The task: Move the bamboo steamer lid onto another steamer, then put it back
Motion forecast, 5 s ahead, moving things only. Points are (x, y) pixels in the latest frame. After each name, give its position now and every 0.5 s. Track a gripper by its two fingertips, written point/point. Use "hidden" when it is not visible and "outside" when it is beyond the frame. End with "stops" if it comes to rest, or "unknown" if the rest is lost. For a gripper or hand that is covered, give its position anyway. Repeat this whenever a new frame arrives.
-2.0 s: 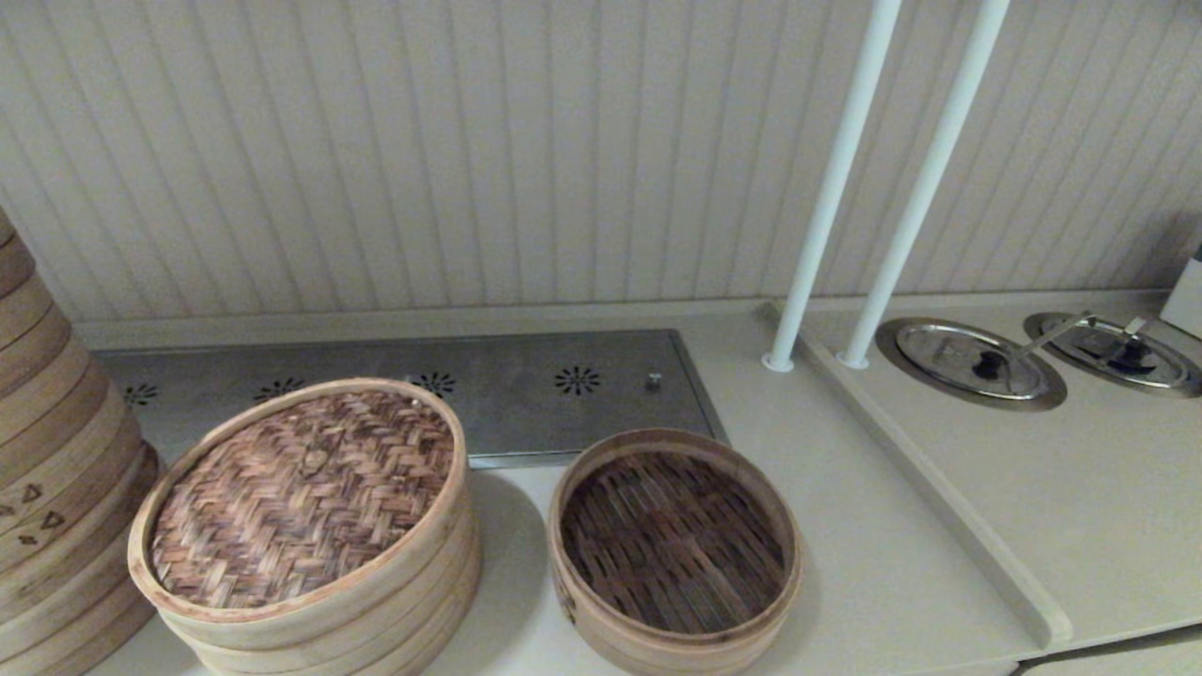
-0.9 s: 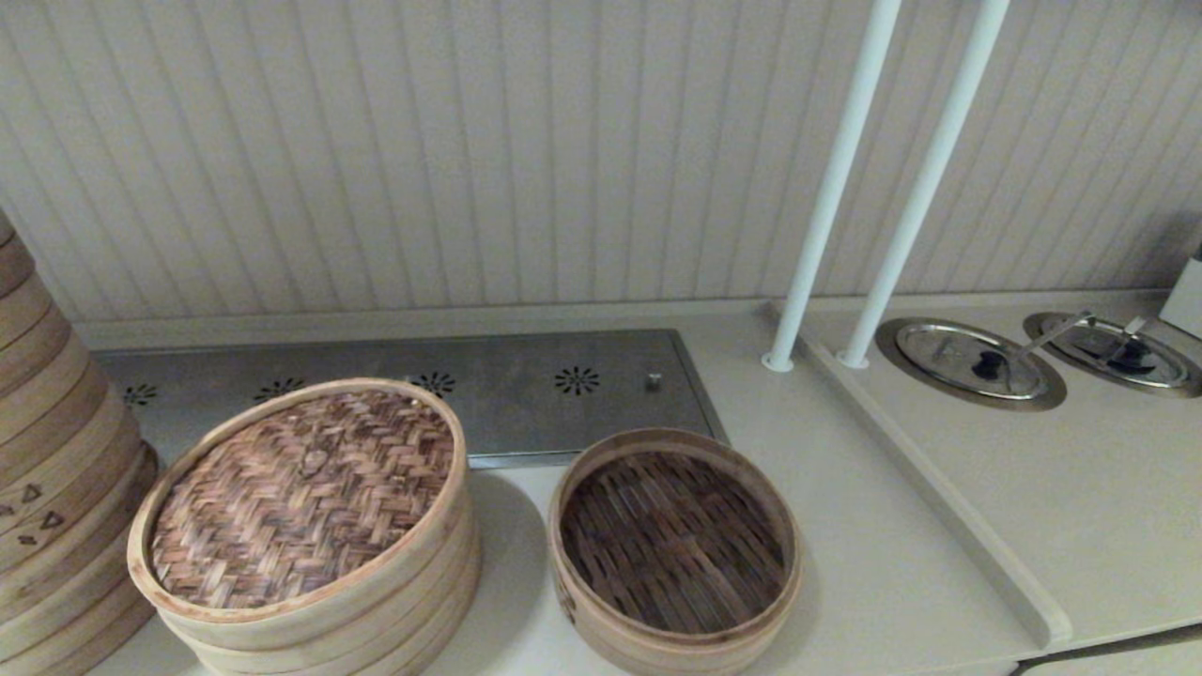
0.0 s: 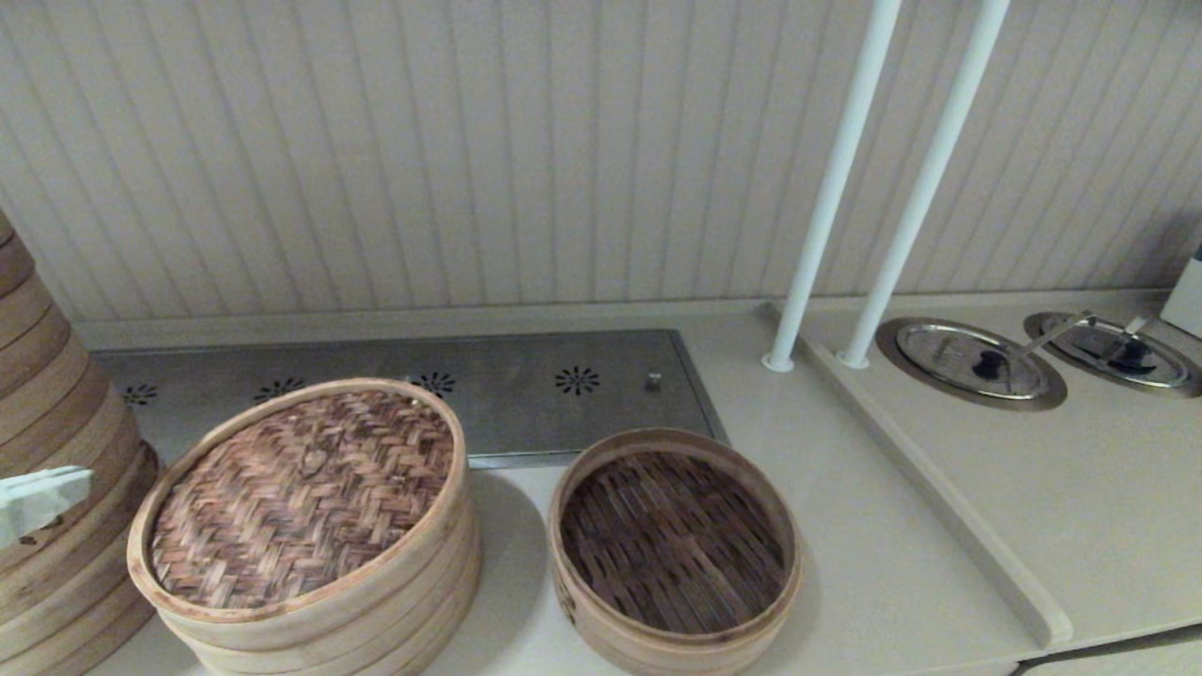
woven bamboo steamer lid: (302, 511) (302, 511) (302, 511) (302, 511) (302, 511) (302, 511) (301, 508) (294, 491) (287, 473) (361, 453) (478, 447)
robot's left gripper: (75, 476)/(77, 477) (228, 427)/(268, 434) (274, 436)/(346, 448) (283, 437)/(366, 451) (278, 437)/(361, 449) (310, 442)/(311, 442) (309, 445)/(311, 446) (302, 417)/(303, 417) (304, 394)/(306, 395) (360, 365)/(362, 366) (486, 365)/(488, 365)

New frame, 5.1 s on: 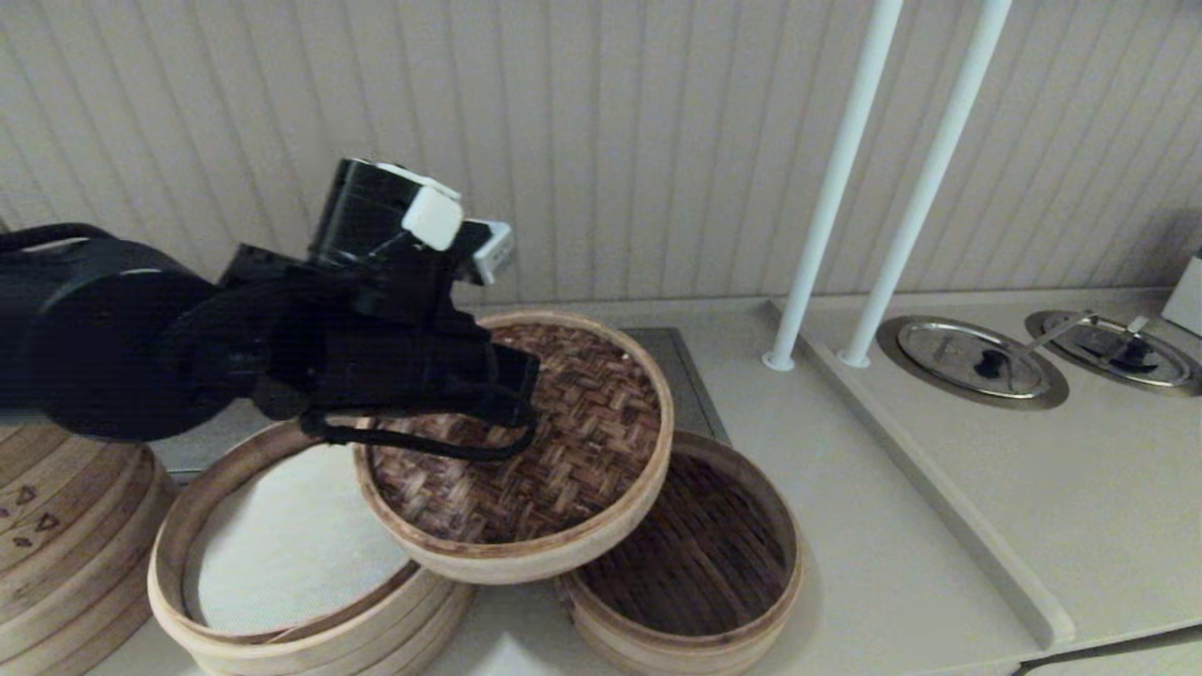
woven bamboo steamer lid: (515, 447) (615, 486) (629, 515) (655, 530) (666, 532) (669, 534) (669, 530) (672, 521) (678, 516) (676, 524) (681, 534)
robot's left gripper: (522, 371)/(524, 371) (619, 413)/(621, 414) (636, 449)/(638, 450) (657, 463)/(659, 464) (670, 466)/(672, 467) (671, 470)/(673, 471) (671, 464)/(673, 465) (676, 451)/(678, 452) (682, 449)/(683, 450) (679, 460)/(680, 462) (695, 476)/(697, 477)

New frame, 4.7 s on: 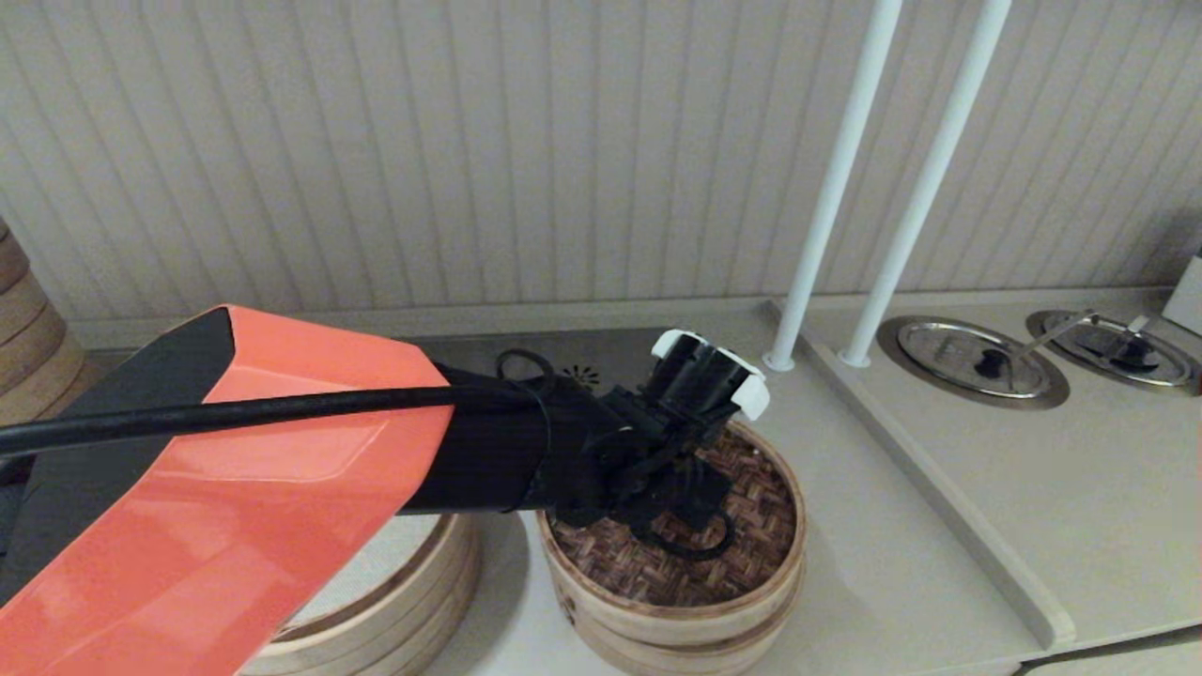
robot's left gripper: (680, 464)/(681, 465) (699, 478)/(701, 479) (695, 473)/(697, 475) (688, 463)/(690, 464) (687, 457)/(689, 458) (688, 464)/(690, 465) (678, 464)/(699, 478) (649, 408)/(716, 448) (522, 368)/(589, 399) (238, 423)/(240, 423) (39, 632)/(42, 632)

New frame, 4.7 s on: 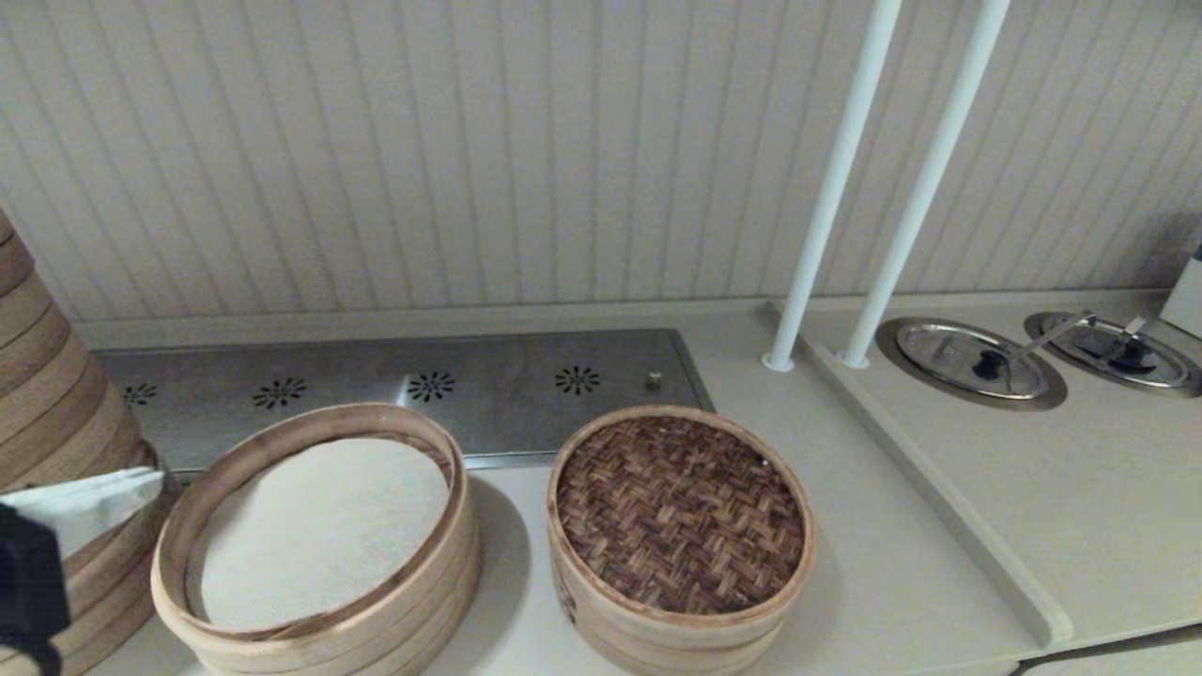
robot's left gripper: (155, 474)/(157, 474) outside outside outside outside outside outside outside outside (71, 351)/(72, 351) (316, 309)/(318, 309)

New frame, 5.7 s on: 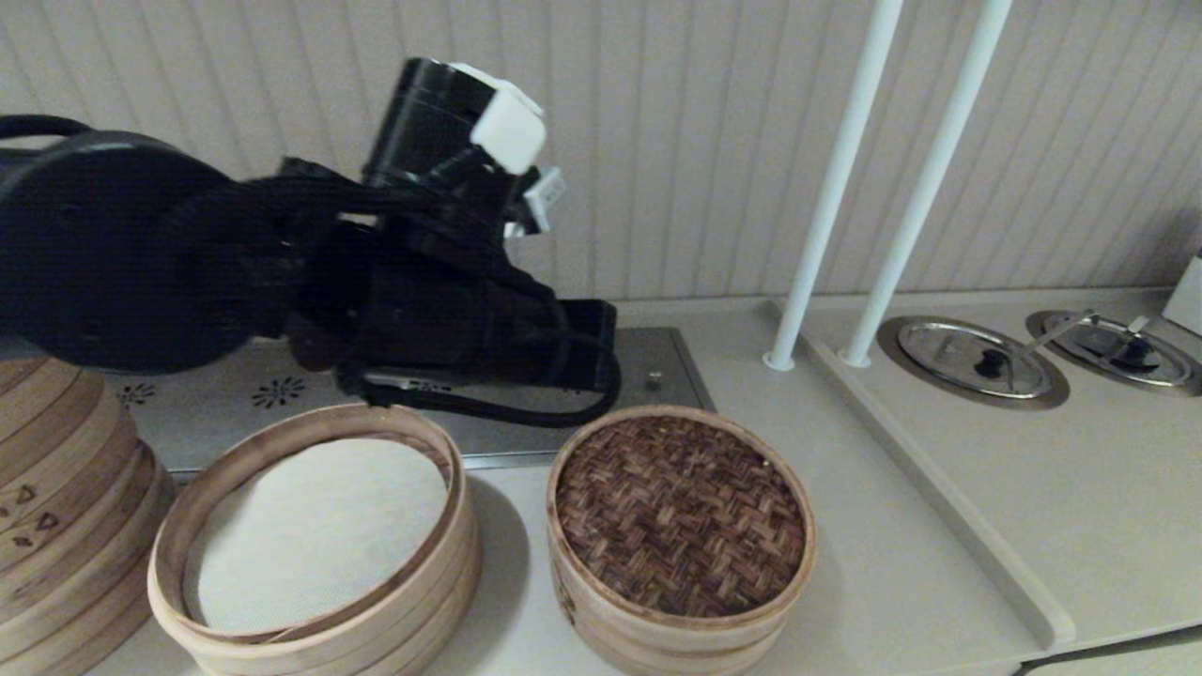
robot's left gripper: (591, 351)/(594, 351) (655, 399)/(656, 399) (647, 425)/(689, 438) (641, 437)/(716, 462) (638, 443)/(723, 472) (645, 443)/(736, 474) (651, 453)/(745, 487) (665, 460)/(729, 483) (695, 469)/(697, 469) (697, 463)/(699, 464) (697, 450)/(699, 450)

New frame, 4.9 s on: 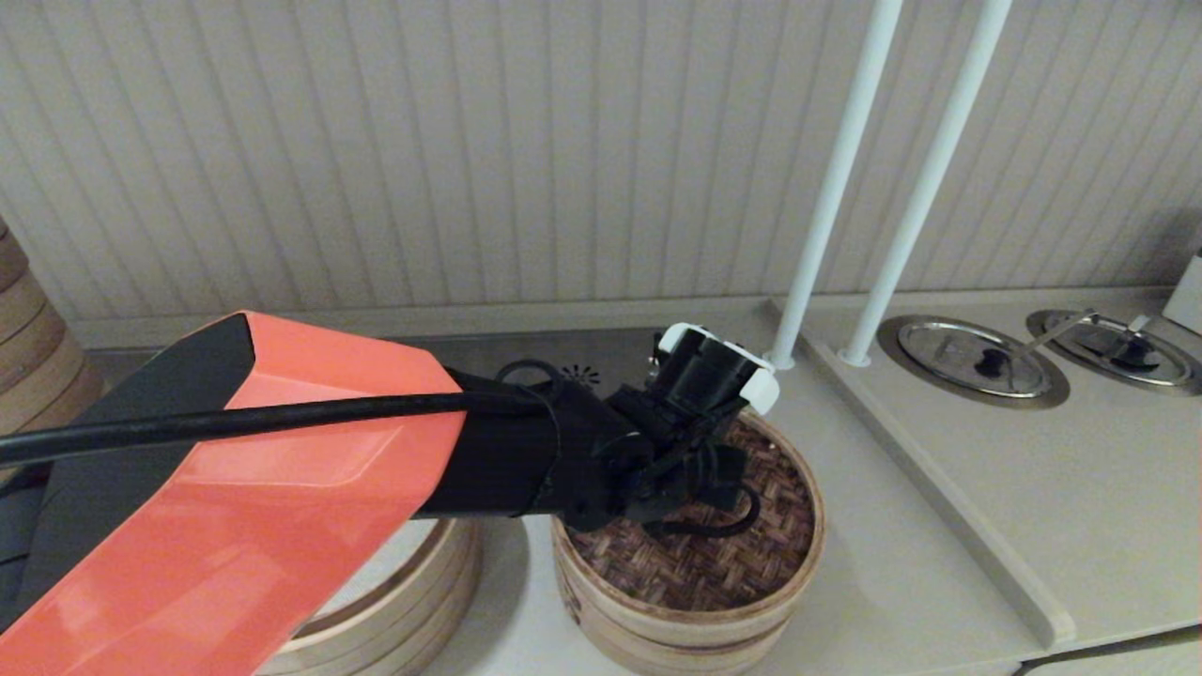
woven bamboo steamer lid: (689, 522) (689, 520) (686, 517) (678, 515) (669, 508) (660, 496) (645, 473) (619, 456) (580, 450) (550, 440) (522, 438)
robot's left gripper: (697, 451)/(699, 451) (697, 446)/(699, 447) (691, 444)/(693, 445) (683, 444)/(684, 445) (674, 439)/(676, 440) (667, 426)/(669, 427) (653, 401)/(655, 402) (623, 373)/(626, 374) (588, 368)/(589, 368) (560, 363)/(562, 364) (523, 358)/(524, 359)

